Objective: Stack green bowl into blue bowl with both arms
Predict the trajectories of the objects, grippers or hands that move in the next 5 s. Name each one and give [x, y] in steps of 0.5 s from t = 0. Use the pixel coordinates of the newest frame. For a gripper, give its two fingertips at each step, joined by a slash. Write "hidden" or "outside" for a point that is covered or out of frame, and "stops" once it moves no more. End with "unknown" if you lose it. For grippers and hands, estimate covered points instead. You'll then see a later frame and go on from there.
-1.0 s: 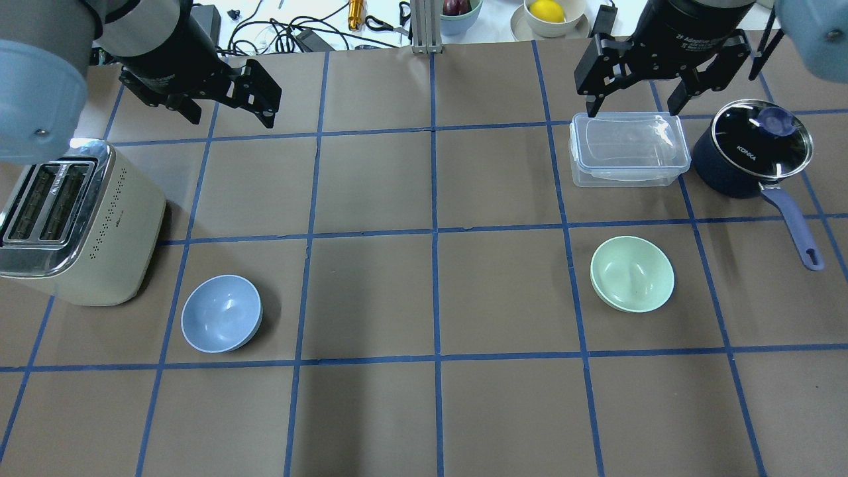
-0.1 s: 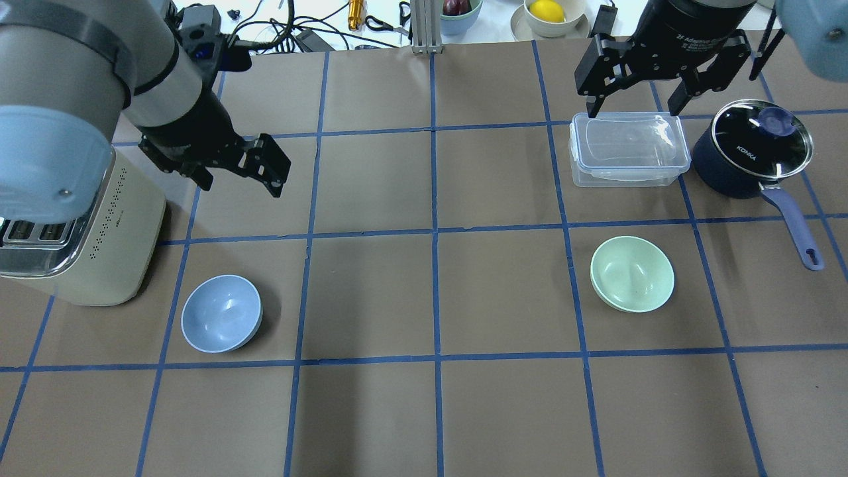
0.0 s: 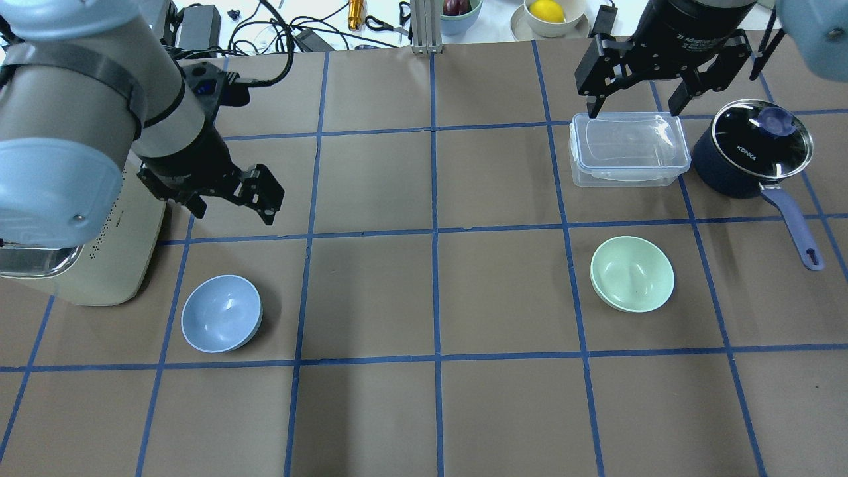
blue bowl: [221, 314] [221, 314] [221, 314] [221, 314] [222, 312] [275, 265] [362, 249] [407, 254] [416, 251] stops
green bowl: [632, 274] [632, 274] [632, 274] [632, 274] [632, 274] [632, 274] [632, 274] [632, 274] [632, 265] [631, 242] [549, 203]
robot's left gripper: [206, 212]/[269, 217] [190, 278]/[245, 276] [221, 299]/[272, 294] [245, 310]/[282, 307] [257, 310]/[259, 310] [308, 256]/[311, 255] [406, 230]/[408, 229] [438, 236]/[440, 235] [448, 222]/[455, 217] [387, 168]/[436, 148] [236, 136]/[303, 130]
robot's right gripper: [593, 111]/[668, 110] [595, 112]/[670, 111] [595, 113]/[670, 111] [598, 114]/[672, 113] [625, 131]/[696, 128] [674, 179]/[737, 176] [666, 240]/[721, 238] [650, 277]/[693, 277] [664, 282]/[669, 282] [666, 242]/[669, 242] [588, 204]/[590, 205]

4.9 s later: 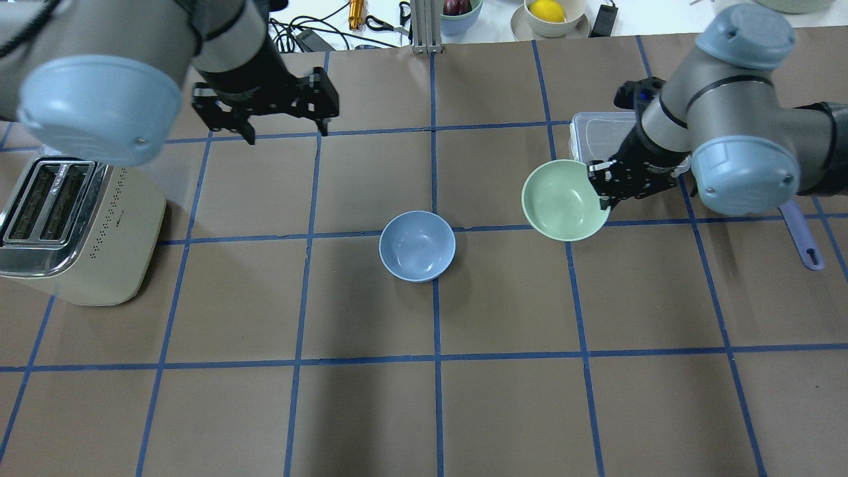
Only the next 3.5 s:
green bowl: [564, 200] [466, 219] [441, 229] [427, 237] [417, 242] stops
robot's left gripper: [260, 140]/[326, 132] [175, 126]/[247, 121] [169, 121]/[241, 116] [172, 125]/[244, 119] [175, 127]/[246, 121] [176, 128]/[247, 122] [170, 119]/[242, 113] [163, 117]/[236, 109]
robot's right gripper: [607, 206]/[609, 206] [503, 224]/[506, 225] [457, 245]/[459, 246] [454, 249]/[456, 249] [444, 226]/[469, 231] [469, 161]/[529, 167] [576, 138]/[647, 135] [607, 123]/[675, 119]

